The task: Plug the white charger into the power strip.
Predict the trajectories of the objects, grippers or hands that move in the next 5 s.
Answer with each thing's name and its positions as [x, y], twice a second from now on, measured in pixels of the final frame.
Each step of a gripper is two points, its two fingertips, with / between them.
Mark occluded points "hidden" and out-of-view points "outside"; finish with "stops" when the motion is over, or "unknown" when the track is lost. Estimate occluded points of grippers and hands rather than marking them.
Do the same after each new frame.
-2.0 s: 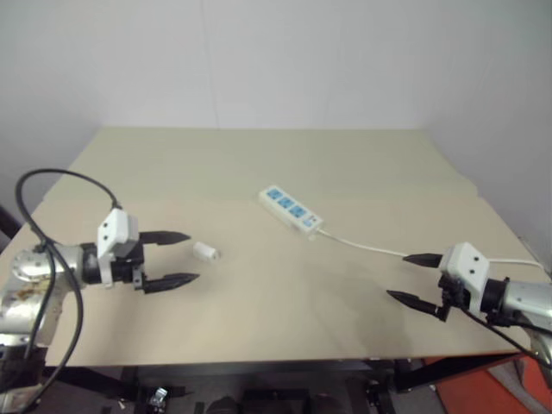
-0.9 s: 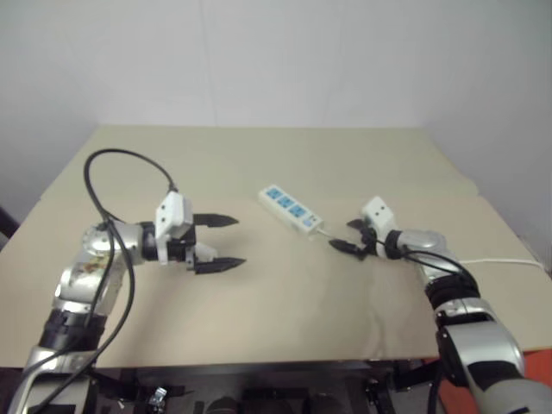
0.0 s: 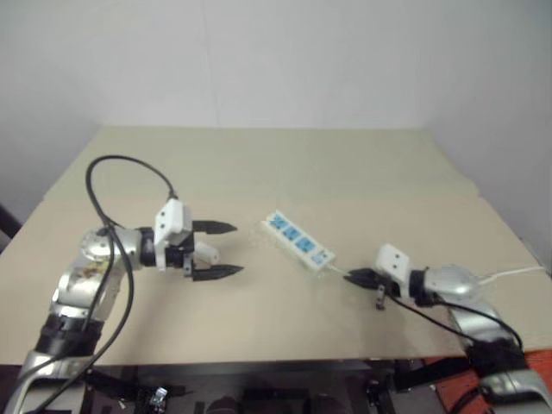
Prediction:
white power strip with blue sockets: [298, 241] [304, 252] [304, 252] [304, 252] [302, 257] [295, 273] [276, 298] [270, 298] stops
white charger: [205, 252] [205, 252] [205, 252] [205, 252] [205, 252] [205, 252] [205, 252] [205, 252] [205, 252] [205, 252] [212, 239]
left gripper: [238, 229]/[244, 267] [237, 224]/[242, 262] [241, 229]/[244, 267] [237, 231]/[241, 270] [235, 228]/[239, 267] [234, 216]/[237, 254] [231, 207]/[222, 240] [210, 243]/[194, 263] [211, 245]/[199, 265] [212, 246]/[204, 266] [220, 234]/[215, 252]
right gripper: [348, 272]/[342, 277] [360, 257]/[346, 281] [348, 260]/[328, 281] [336, 258]/[315, 278] [331, 260]/[311, 281] [327, 270]/[312, 295] [308, 280]/[304, 315] [304, 282]/[300, 317] stops

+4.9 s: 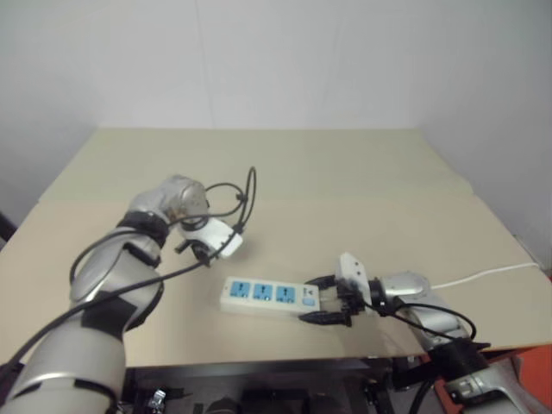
white power strip with blue sockets: [270, 298] [270, 298] [268, 297] [264, 297] stops
white charger: [205, 252] [238, 186] [264, 227] [279, 265] [280, 277] [280, 283] [279, 287] [273, 289] stops
left gripper: [212, 247]/[208, 266] [250, 182]/[245, 198] [275, 213]/[275, 225] [292, 250]/[292, 263] [295, 263]/[293, 275] [294, 269]/[293, 282] [293, 274]/[291, 287] [286, 277]/[285, 289] [283, 279]/[283, 293] [274, 271]/[274, 296] [266, 264]/[266, 297]
right gripper: [303, 283]/[298, 317] [303, 283]/[298, 317] [301, 282]/[296, 317] [297, 283]/[292, 317] [296, 283]/[291, 317] [296, 283]/[291, 317] [295, 283]/[290, 317] stops

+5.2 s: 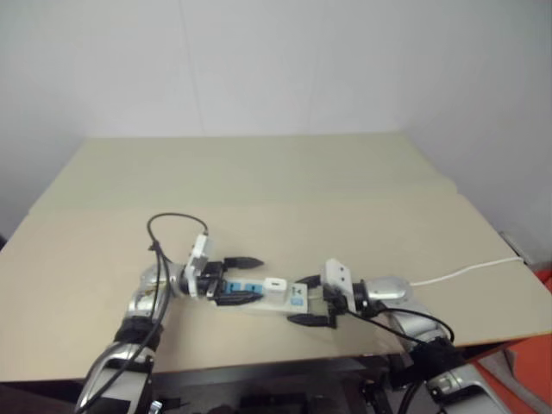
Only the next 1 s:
left gripper: [265, 263]/[265, 296] [213, 257]/[213, 292] [162, 253]/[164, 290]
right gripper: [293, 282]/[286, 318] [333, 280]/[330, 319] [373, 280]/[374, 321]

